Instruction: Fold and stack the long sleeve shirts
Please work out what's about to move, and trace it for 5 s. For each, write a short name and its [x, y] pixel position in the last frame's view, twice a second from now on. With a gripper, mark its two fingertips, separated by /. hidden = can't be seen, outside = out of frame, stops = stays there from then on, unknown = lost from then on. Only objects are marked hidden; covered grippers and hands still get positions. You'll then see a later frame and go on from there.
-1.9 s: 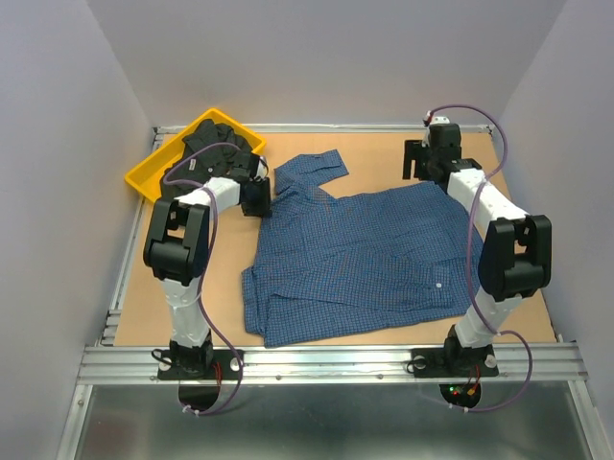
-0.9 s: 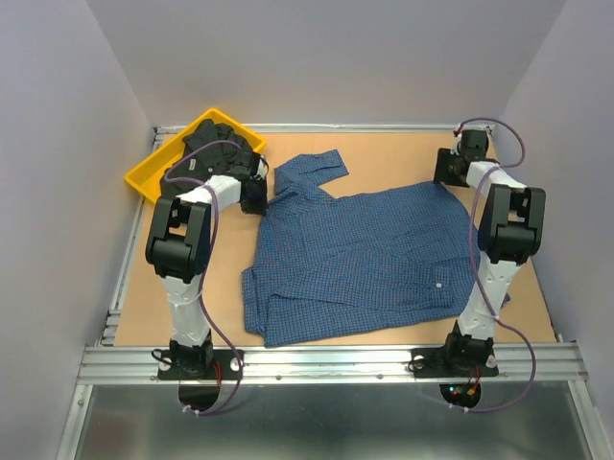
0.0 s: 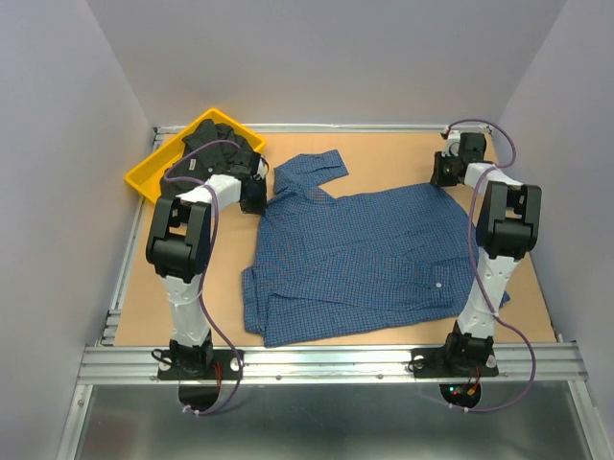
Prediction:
blue checked long sleeve shirt: [357, 255] [349, 243] [349, 236] [349, 241] [350, 246] [351, 249] stops
robot's left gripper: [263, 213]/[263, 213] [257, 194]/[257, 194] [250, 188]/[250, 188] [245, 197]/[245, 197] [247, 229]/[247, 229] [252, 236]/[252, 236] [252, 233]/[252, 233] [241, 253]/[257, 248] [236, 248]/[261, 239] stops
robot's right gripper: [430, 182]/[434, 182] [432, 178]/[432, 178] [439, 165]/[439, 165] [444, 181]/[444, 181] [453, 194]/[453, 194] [466, 187]/[466, 187] [471, 208]/[471, 208] [470, 229]/[477, 239] [441, 209]/[460, 223] [411, 228]/[432, 237] [415, 251]/[436, 261]

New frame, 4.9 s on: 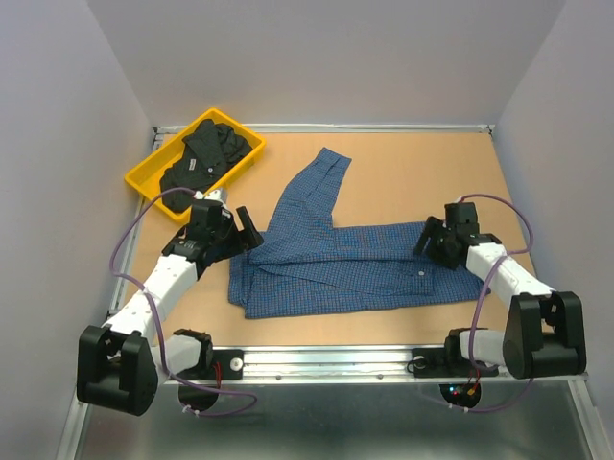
blue checked long sleeve shirt: [349, 253] [349, 253] [349, 253] [349, 253] [349, 255] [353, 263] [357, 269] [357, 271] [357, 271] [353, 260] [350, 251]
robot's left gripper: [237, 249]/[262, 240] [248, 220]/[273, 212] [278, 179]/[301, 175] [286, 184]/[304, 182] [300, 188]/[300, 188] [319, 198]/[319, 198] [347, 291]/[348, 292] [323, 273]/[347, 281] [269, 236]/[288, 230] [257, 236]/[273, 228] [244, 204]/[265, 194]
robot's right gripper: [416, 251]/[437, 261] [406, 237]/[428, 246] [401, 232]/[426, 241] [398, 232]/[422, 240] [398, 234]/[423, 241] [399, 232]/[424, 238] [400, 231]/[425, 237] [397, 234]/[422, 242] [406, 236]/[430, 249] [401, 224]/[423, 238] [383, 202]/[406, 209]

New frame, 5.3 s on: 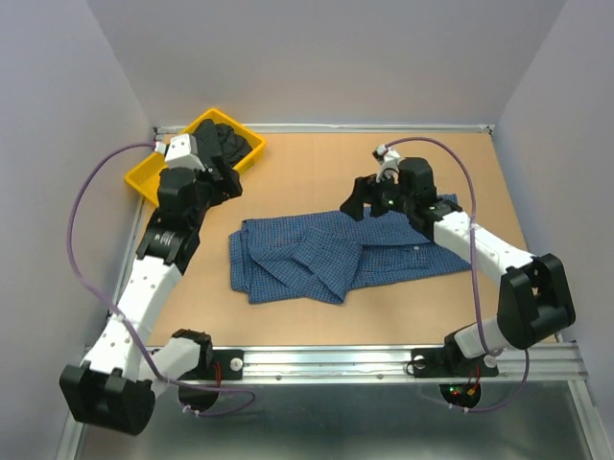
robot's left gripper: [205, 181]/[237, 173] [194, 206]/[227, 199] [195, 207]/[228, 200] [196, 207]/[228, 200] [196, 206]/[229, 200] [199, 204]/[232, 199] [202, 204]/[235, 200] stops
robot's right gripper: [340, 207]/[361, 199] [305, 242]/[320, 228] [301, 235]/[305, 231] [309, 245]/[309, 245] [330, 283]/[330, 283] [347, 298]/[347, 298] [319, 266]/[319, 266] [319, 189]/[319, 189] [384, 198]/[384, 198] [400, 195]/[400, 195] [414, 206]/[414, 206]

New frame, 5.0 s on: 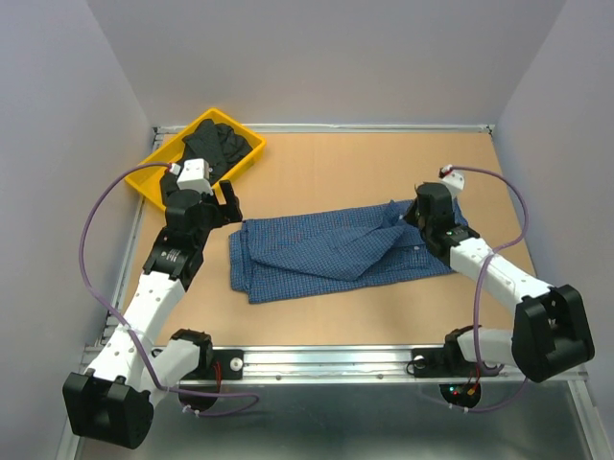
robot's left gripper: [204, 202]/[236, 199] [213, 205]/[244, 203] [275, 240]/[302, 240] [276, 255]/[304, 253] [275, 259]/[302, 257] [275, 259]/[302, 257] [270, 256]/[298, 253] [267, 259]/[294, 255] stops
robot's right gripper: [414, 206]/[414, 206] [419, 223]/[441, 238] [412, 218]/[432, 228] [407, 229]/[418, 236] [417, 225]/[417, 225] [415, 211]/[424, 216] [366, 202]/[384, 208] [326, 260]/[338, 265] [360, 255]/[371, 261] [379, 226]/[392, 235] [391, 228]/[406, 236]

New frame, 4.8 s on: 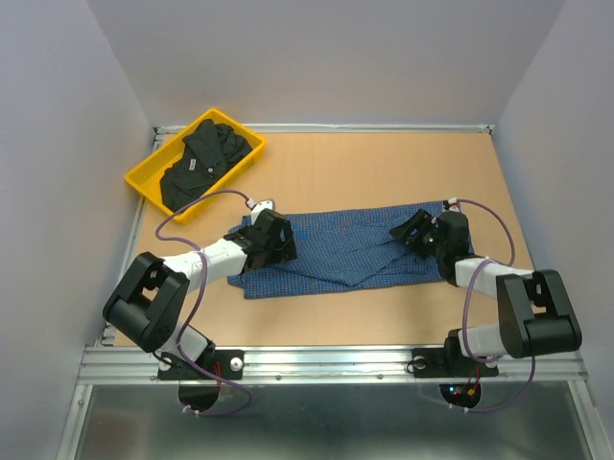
blue checked long sleeve shirt: [354, 249] [353, 249] [352, 250] [351, 250] [351, 250] [353, 249] [357, 254] [359, 258] [359, 258] [354, 251] [344, 237]
robot's left gripper: [265, 257]/[291, 252] [264, 259]/[291, 253] [264, 260]/[290, 253] [261, 260]/[287, 252] [269, 263]/[295, 254] [280, 234]/[306, 228] [301, 191]/[327, 192] [310, 178]/[335, 180] [303, 181]/[331, 177] [313, 213]/[338, 211] [311, 182]/[335, 181]
robot's right gripper: [392, 230]/[406, 240] [347, 245]/[358, 247] [319, 275]/[329, 277] [333, 261]/[348, 259] [368, 250]/[391, 248] [366, 259]/[388, 258] [335, 291]/[357, 291] [317, 275]/[340, 272] [354, 265]/[372, 263] [360, 288]/[376, 286] [323, 265]/[340, 265]

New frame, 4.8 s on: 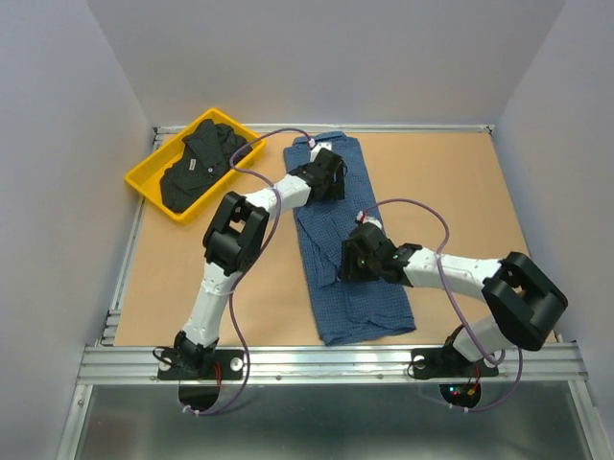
blue checked long sleeve shirt: [346, 239] [340, 233] [335, 228] [335, 228] [335, 228] [335, 228] [335, 228] [333, 232] [331, 224] [328, 204] [327, 194]
robot's left gripper: [313, 196]/[337, 195] [307, 181]/[332, 180] [275, 180]/[305, 173] [258, 277]/[283, 269] [277, 300]/[300, 294] [288, 306]/[307, 302] [294, 312]/[307, 309] [296, 319]/[296, 319] [296, 308]/[296, 308] [290, 255]/[290, 255] [289, 199]/[289, 199]
robot's right gripper: [337, 275]/[353, 275] [323, 262]/[346, 262] [363, 236]/[392, 242] [376, 277]/[399, 283] [374, 297]/[393, 304] [370, 300]/[385, 305] [371, 301]/[383, 305] [377, 307]/[377, 307] [375, 294]/[375, 294] [366, 244]/[366, 244] [368, 200]/[368, 200]

